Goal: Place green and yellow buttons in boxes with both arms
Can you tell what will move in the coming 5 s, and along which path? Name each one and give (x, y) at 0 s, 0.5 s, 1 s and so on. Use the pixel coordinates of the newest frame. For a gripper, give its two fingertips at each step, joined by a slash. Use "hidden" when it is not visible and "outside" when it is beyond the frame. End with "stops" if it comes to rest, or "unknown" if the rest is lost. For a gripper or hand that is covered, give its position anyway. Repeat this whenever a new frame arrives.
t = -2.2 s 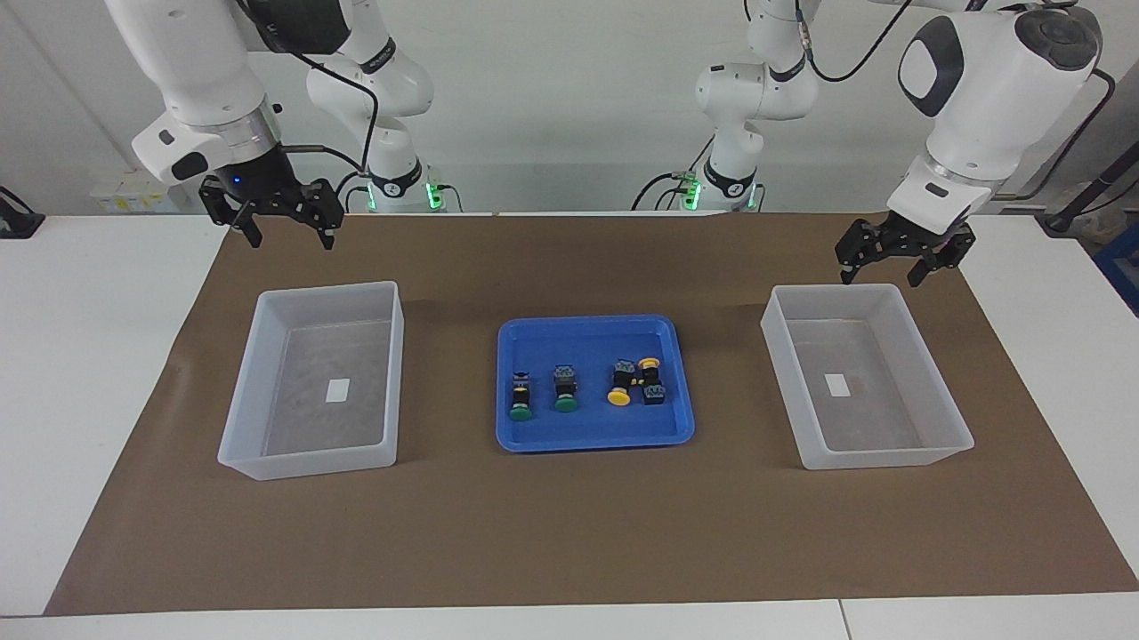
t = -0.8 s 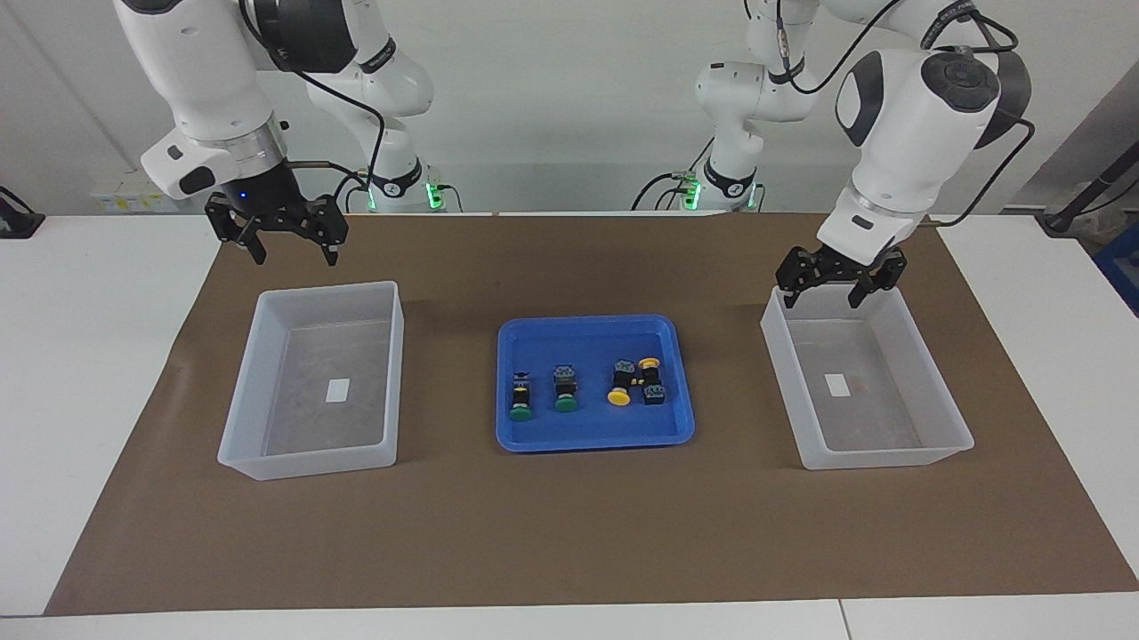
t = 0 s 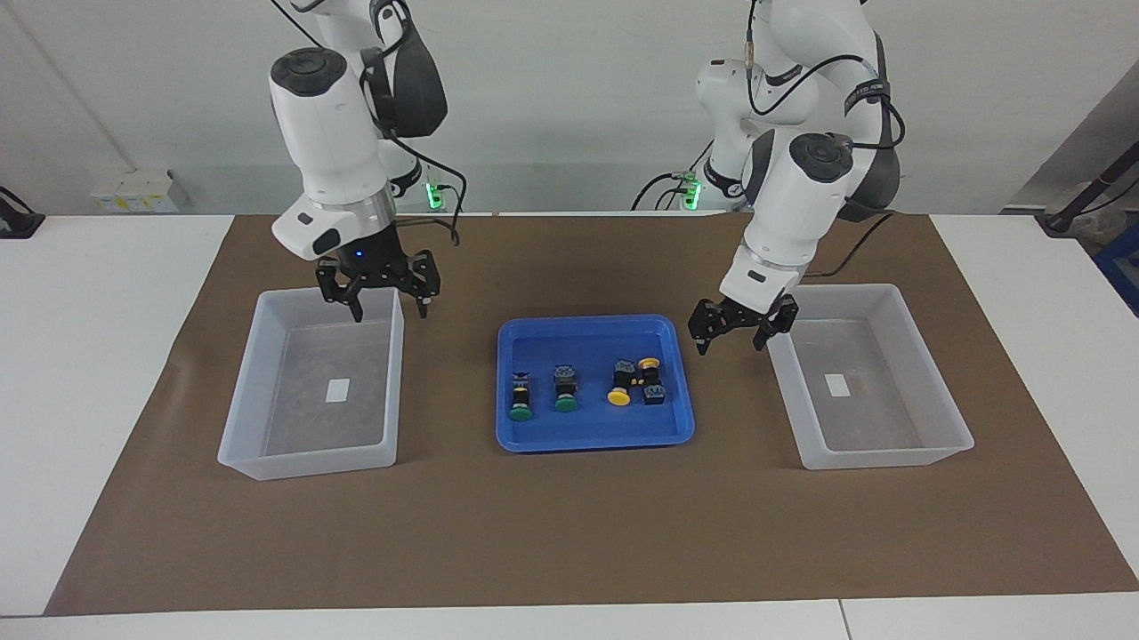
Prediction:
green push button: (520, 396) (520, 396) (520, 396) (520, 396) (523, 396) (526, 395) (493, 388) (427, 377) (348, 374) (313, 390) (315, 413)
yellow push button: (651, 380) (651, 380) (651, 380) (651, 380) (650, 381) (648, 382) (648, 382) (655, 381) (708, 379) (802, 377) (873, 380)
robot's left gripper: (703, 351)/(754, 348) (634, 380)/(682, 375) (624, 396)/(671, 391) (626, 393)/(672, 388) (624, 387)/(664, 383) (632, 387)/(653, 385) (632, 387)/(654, 385) (639, 387)/(660, 385) (677, 377)/(700, 373) (818, 375)/(842, 372) (857, 374)/(881, 372)
robot's right gripper: (364, 319)/(423, 316) (445, 357)/(499, 352) (481, 383)/(529, 379) (501, 395)/(544, 393) (508, 395)/(543, 393) (515, 394)/(534, 393) (498, 388)/(516, 388) (422, 370)/(441, 370) (314, 363)/(335, 362) (307, 382)/(327, 380) (306, 410)/(325, 409)

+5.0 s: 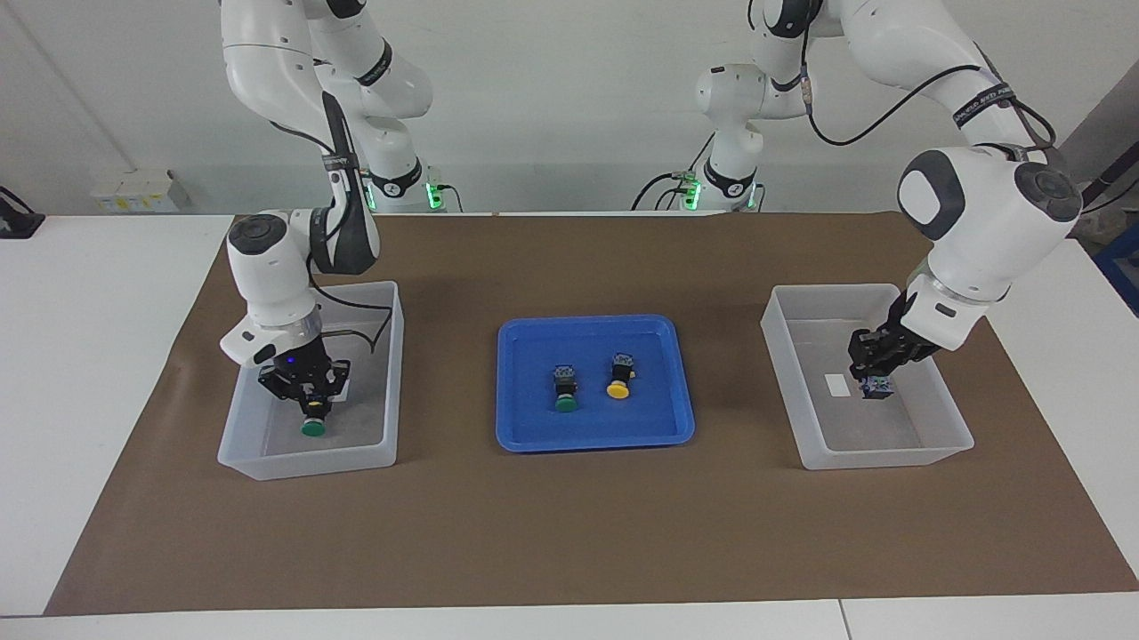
yellow push button: (874, 379) (850, 398) (841, 410) (837, 413) stops
robot's left gripper: (858, 374)/(882, 372) (832, 397)/(854, 395) (826, 415)/(848, 413) (825, 415)/(849, 413) (823, 416)/(857, 413) (837, 400)/(875, 400) (747, 391)/(786, 393) (688, 397)/(725, 398) (641, 392)/(676, 392) (634, 389)/(667, 387) (628, 386)/(659, 384)
robot's right gripper: (307, 410)/(325, 408) (301, 414)/(320, 413) (259, 407)/(317, 405) (272, 369)/(334, 367) (344, 349)/(400, 348) (437, 349)/(492, 347) (483, 376)/(536, 374) (516, 397)/(566, 394) (529, 399)/(579, 397) (530, 399)/(578, 397) (539, 401)/(559, 401)

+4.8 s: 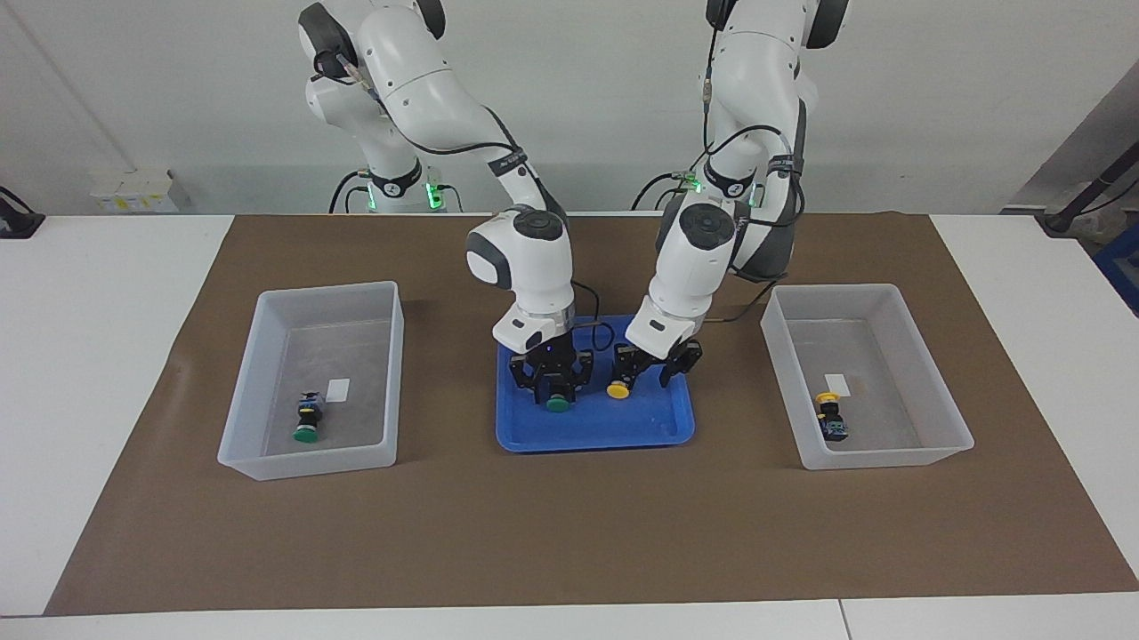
green push button: (557, 388) (524, 382) (463, 369) (404, 367) (346, 368) (337, 390) (342, 401) stops
robot's left gripper: (629, 387)/(661, 385) (623, 384)/(654, 382) (597, 371)/(628, 371) (591, 367)/(622, 368) (594, 364)/(624, 365) (594, 361)/(622, 363) (592, 364)/(619, 365) (588, 366)/(631, 368) (592, 368)/(635, 370) (593, 371)/(634, 373) (599, 374)/(626, 375)
robot's right gripper: (537, 402)/(570, 400) (514, 399)/(533, 399) (454, 387)/(473, 389) (389, 371)/(409, 373) (338, 378)/(359, 377) (328, 403)/(349, 402) (337, 414)/(357, 412) (336, 421)/(355, 419) (314, 419)/(364, 414) (285, 390)/(345, 386) (278, 351)/(341, 348)

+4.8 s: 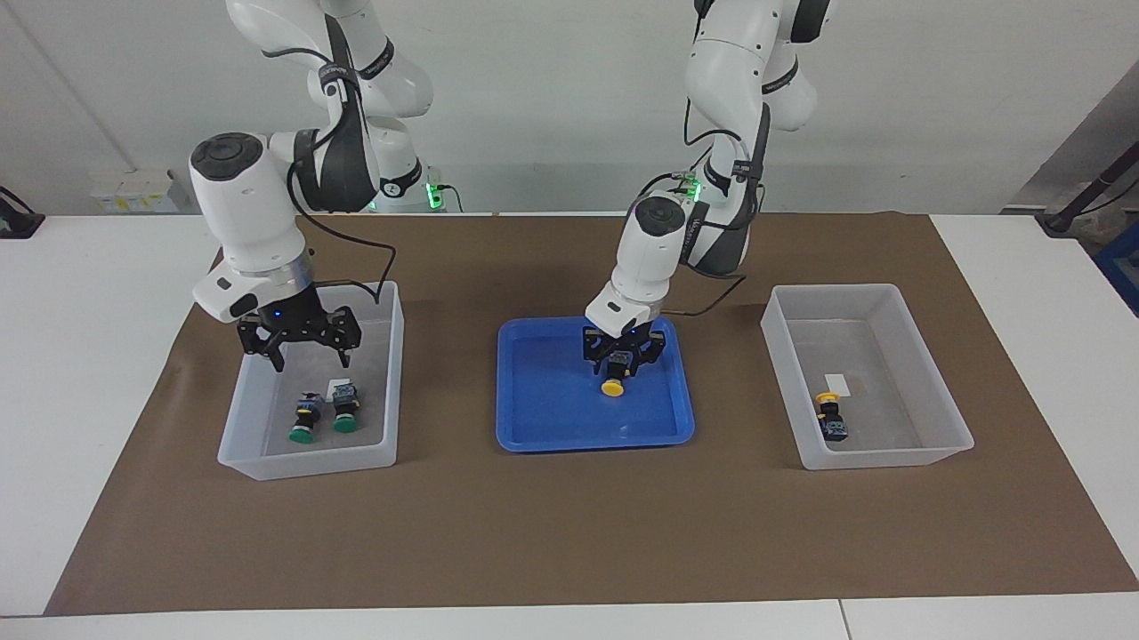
yellow push button: (616, 373) (613, 373) (628, 383) (686, 398) (789, 402) (863, 399) (902, 398) (887, 407) (877, 411) stops
robot's left gripper: (596, 373)/(630, 374) (602, 375)/(622, 376) (616, 383)/(637, 383) (672, 398)/(692, 396) (788, 398)/(809, 395) (864, 395)/(886, 392) (897, 395)/(919, 393) (885, 403)/(905, 400) (870, 403)/(912, 397) (864, 400)/(911, 396) (831, 366)/(884, 364)
robot's right gripper: (282, 365)/(343, 362) (266, 342)/(332, 340) (269, 341)/(335, 338) (264, 332)/(333, 329) (268, 286)/(335, 288) (257, 260)/(324, 264) (264, 256)/(329, 258) stops

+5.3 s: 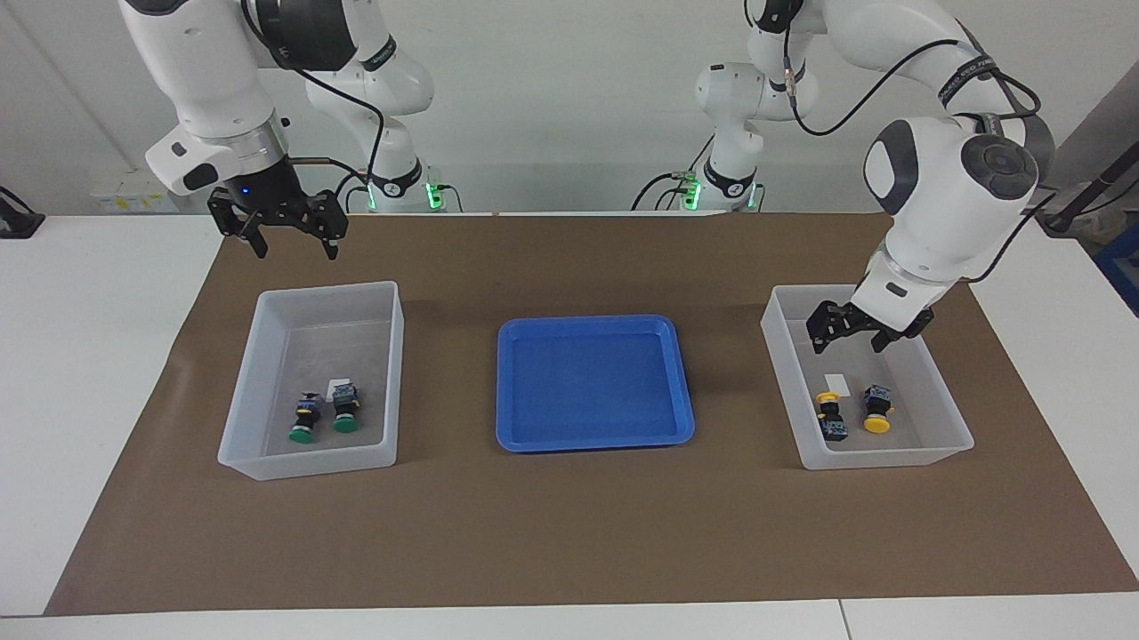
robot's left gripper: (818, 341)/(873, 340) (819, 292)/(882, 293) (821, 281)/(883, 284) (821, 284)/(883, 286) stops

